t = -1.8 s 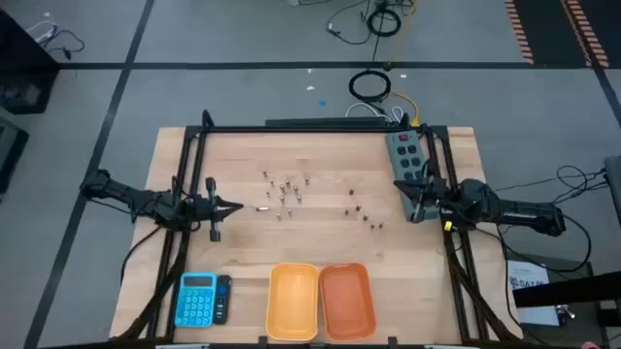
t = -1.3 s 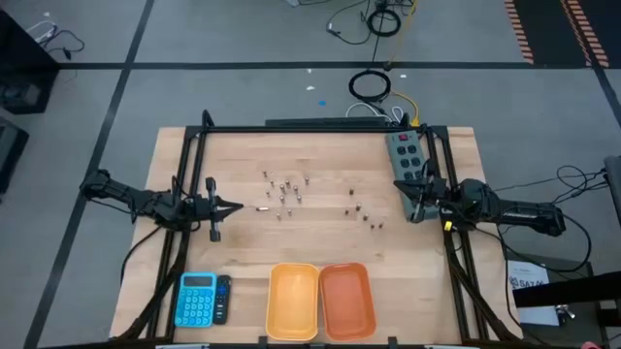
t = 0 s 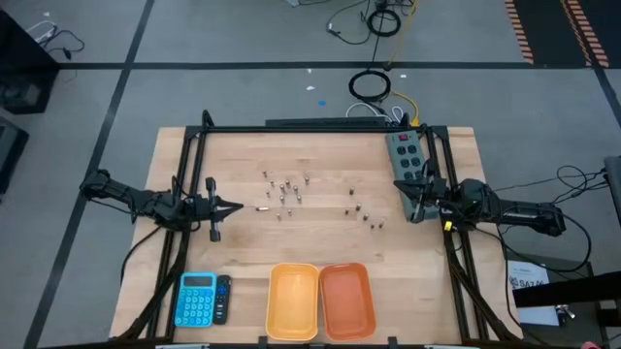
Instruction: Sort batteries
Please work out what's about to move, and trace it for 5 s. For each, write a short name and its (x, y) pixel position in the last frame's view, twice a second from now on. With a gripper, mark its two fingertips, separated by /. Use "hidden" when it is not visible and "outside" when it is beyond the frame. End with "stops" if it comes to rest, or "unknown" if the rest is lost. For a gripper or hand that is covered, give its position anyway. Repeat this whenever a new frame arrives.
robot's left gripper: (244, 207)/(244, 207) (244, 207)/(244, 207) (244, 207)/(244, 207) (244, 207)/(244, 207) (243, 203)/(243, 203) (242, 199)/(242, 199) (240, 192)/(240, 192) (240, 192)/(240, 192) (236, 183)/(236, 183) stops
robot's right gripper: (393, 182)/(393, 182) (393, 183)/(393, 183) (393, 182)/(393, 182) (394, 182)/(394, 182) (394, 182)/(394, 182) (390, 187)/(390, 187) (387, 189)/(387, 189) (386, 186)/(386, 186) (379, 187)/(381, 184) (375, 190)/(377, 184) (366, 202)/(369, 195)

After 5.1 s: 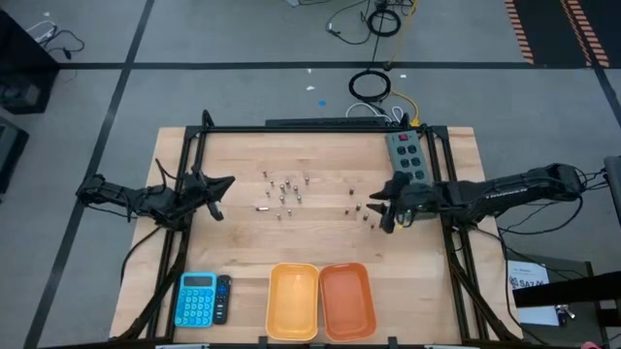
dark battery: (380, 226) (380, 226) (380, 226) (380, 226) (380, 226) (380, 225) (370, 245) (360, 266) (353, 272) (347, 276) hidden
dark orange tray: (347, 302) (347, 302) (347, 302) (347, 302) (347, 302) (347, 302) (347, 302) (347, 302) (354, 299) (359, 297) (359, 297)
robot's right gripper: (366, 206)/(369, 199) (378, 223)/(380, 215) (382, 227)/(386, 218) (379, 226)/(384, 217) (378, 226)/(382, 218) (379, 224)/(380, 223) (374, 230)/(374, 229) (358, 270)/(358, 269) (354, 283)/(354, 281) (346, 280)/(346, 279) (354, 285)/(354, 283)

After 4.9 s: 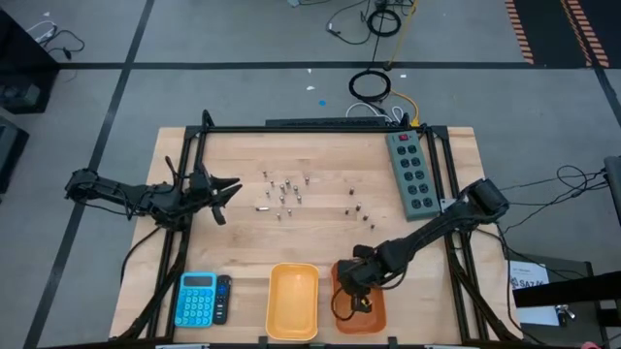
robot's left gripper: (241, 180)/(243, 185) (241, 180)/(243, 185) (242, 182)/(243, 187) (242, 182)/(243, 187) (243, 184)/(244, 189) (243, 185)/(244, 190) (243, 185)/(244, 190) (244, 190)/(245, 195) (250, 197)/(251, 202) (252, 193)/(252, 198) (254, 198)/(255, 203)
robot's right gripper: (352, 286)/(352, 285) (353, 283)/(354, 282) (352, 284)/(353, 280) (345, 284)/(346, 278) (340, 277)/(341, 271) (337, 260)/(337, 254) (345, 230)/(346, 224) (366, 233)/(368, 227) (378, 224)/(380, 218) (383, 216)/(385, 211) (394, 223)/(398, 215)

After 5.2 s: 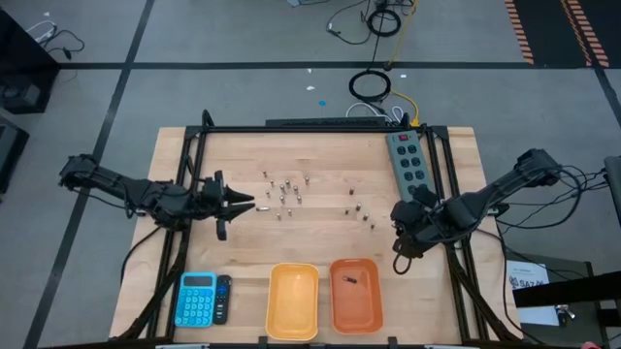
robot's left gripper: (255, 198)/(256, 204) (260, 201)/(261, 206) (261, 202)/(262, 208) (261, 203)/(262, 209) (261, 203)/(262, 209) (261, 203)/(262, 209) (261, 203)/(262, 209) (261, 202)/(263, 207) (258, 173)/(260, 179) stops
robot's right gripper: (393, 224)/(397, 215) (381, 229)/(384, 221) (374, 227)/(378, 219) (375, 226)/(378, 218) (379, 219)/(383, 211) (378, 220)/(381, 213) (380, 220)/(383, 212) (377, 219)/(380, 211) (377, 219)/(380, 211) (371, 225)/(375, 217) (371, 227)/(375, 219)

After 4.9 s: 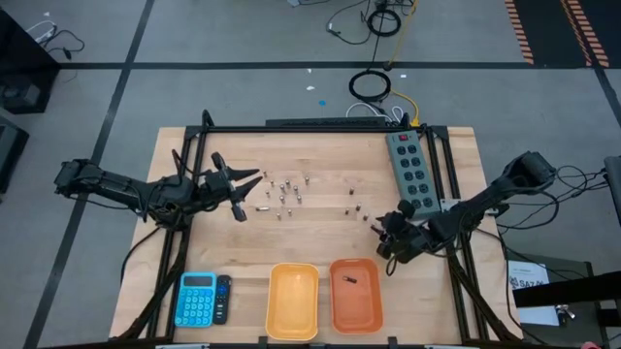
dark battery: (373, 227) (373, 227) (372, 225) (369, 225) (362, 254) (354, 276) (352, 295) (349, 303) (344, 305) (340, 309) (340, 309)
robot's left gripper: (260, 170)/(263, 176) (260, 170)/(263, 176) (260, 170)/(263, 176) (260, 170)/(263, 176) (260, 170)/(263, 176) (260, 170)/(263, 176) (260, 170)/(263, 176) (264, 172)/(266, 178) (269, 195)/(271, 200) (257, 208)/(259, 216) (259, 208)/(260, 216)
robot's right gripper: (371, 227)/(376, 219) (369, 228)/(373, 221) (368, 228)/(371, 222) (367, 225)/(367, 224) (358, 256)/(358, 255) (351, 275)/(351, 269) (361, 236)/(364, 228) (369, 221)/(372, 214) stops

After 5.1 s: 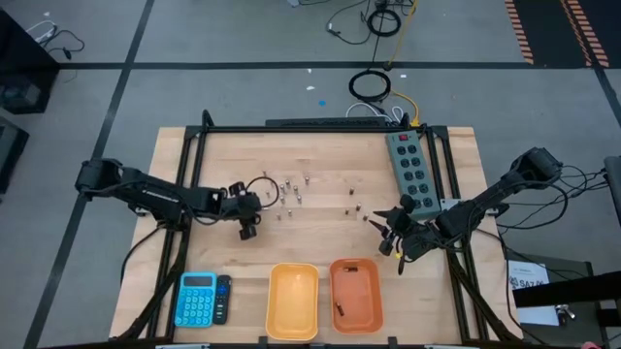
silver battery: (262, 208) (262, 208) hidden hidden hidden hidden hidden hidden hidden (294, 287) (294, 287)
robot's left gripper: (258, 207)/(260, 215) (263, 205)/(265, 213) (265, 214)/(265, 215) (264, 219)/(264, 220) (275, 256)/(275, 257) (290, 288)/(290, 288) (303, 297)/(302, 297) (300, 290)/(299, 292) (299, 284)/(297, 290) (298, 265)/(296, 271) (276, 229)/(277, 235)

